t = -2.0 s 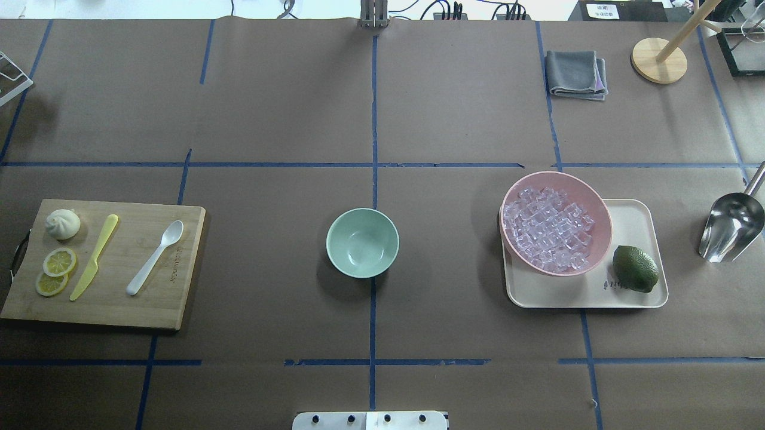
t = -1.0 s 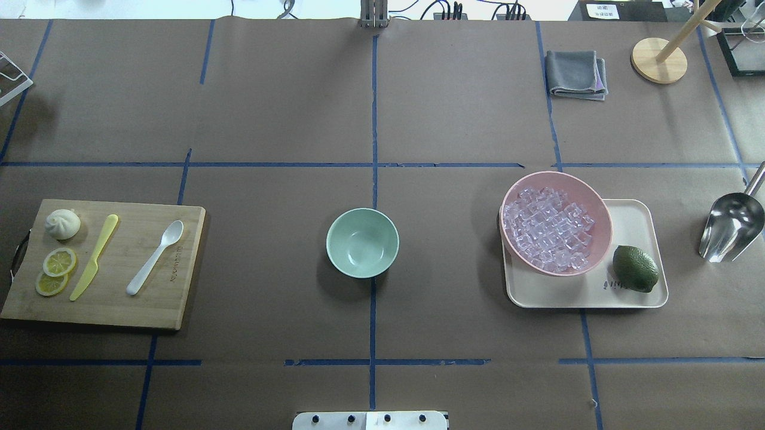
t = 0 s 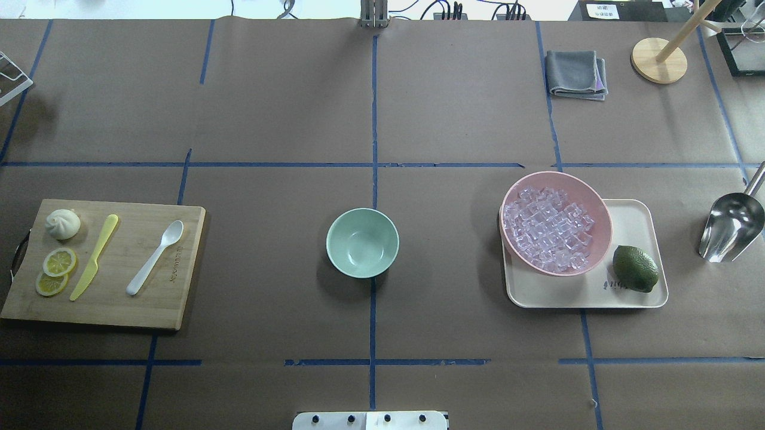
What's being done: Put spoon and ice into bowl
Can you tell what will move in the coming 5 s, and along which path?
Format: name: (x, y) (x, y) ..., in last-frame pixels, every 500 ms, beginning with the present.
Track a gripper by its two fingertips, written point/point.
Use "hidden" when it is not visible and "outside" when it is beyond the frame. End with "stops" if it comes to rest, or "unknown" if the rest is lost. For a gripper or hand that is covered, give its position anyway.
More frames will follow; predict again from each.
white plastic spoon: (155, 257) (155, 257) (155, 257) (155, 257) (155, 257) (155, 257) (155, 257) (153, 256) (160, 254) (215, 248) (265, 248)
robot's left gripper: outside outside outside (14, 186)/(50, 202) (90, 203)/(120, 228) (133, 226)/(158, 253) (146, 236)/(167, 261) (152, 246)/(162, 257) (154, 250)/(158, 255) (191, 240)/(196, 244) (291, 251)/(298, 253)

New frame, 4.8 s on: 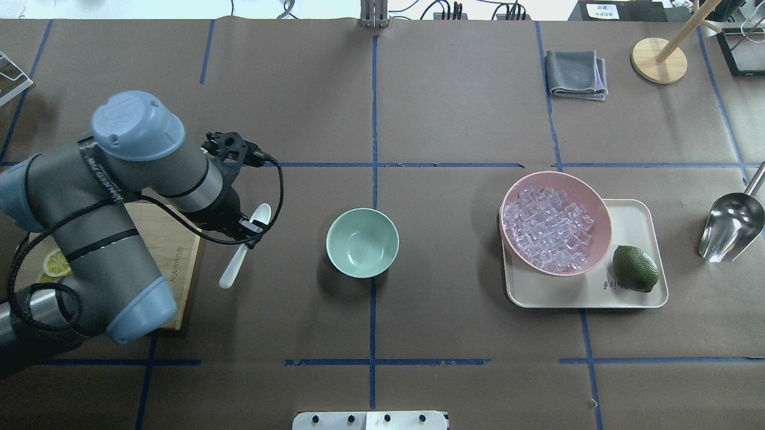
white plastic spoon: (245, 245) (289, 252) (333, 260) (358, 261) stops
robot's left gripper: (246, 240)/(252, 243) (332, 250)/(339, 250) (352, 251)/(360, 252) (326, 237)/(366, 240) (227, 197)/(265, 203) (146, 182)/(185, 189) (138, 181)/(179, 188) stops
robot's right gripper: outside outside outside outside (687, 181)/(732, 177) (585, 205)/(628, 194) (544, 228)/(582, 211) (542, 236)/(576, 220) (544, 233)/(576, 217) (545, 231)/(571, 217) (550, 225)/(560, 220)

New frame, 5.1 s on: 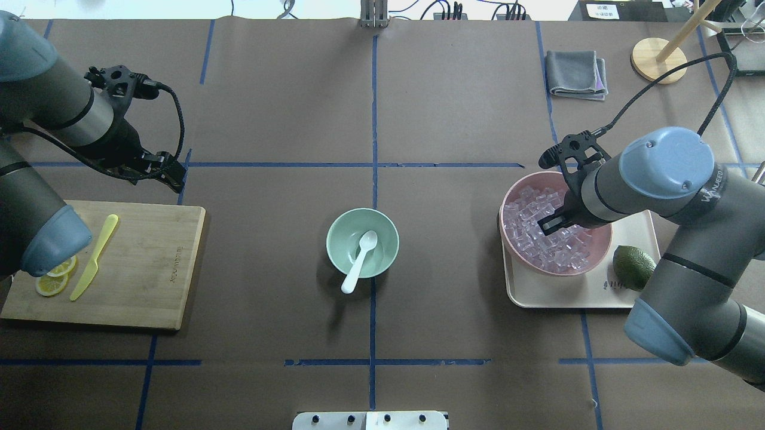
clear ice cube: (543, 229) (453, 228) (365, 226) (360, 239) (372, 246) stops
robot's left gripper: (138, 180)/(179, 188) (134, 177)/(175, 185) (129, 179)/(171, 187) (128, 178)/(171, 187) (118, 180)/(161, 188) (65, 175)/(111, 187) outside/(21, 172) outside outside outside outside
robot's right gripper: (547, 224)/(558, 219) (483, 215)/(495, 212) (383, 229)/(396, 229) (364, 235)/(378, 235) (362, 227)/(407, 226) (476, 186)/(522, 185) (643, 152)/(688, 143) outside outside outside outside

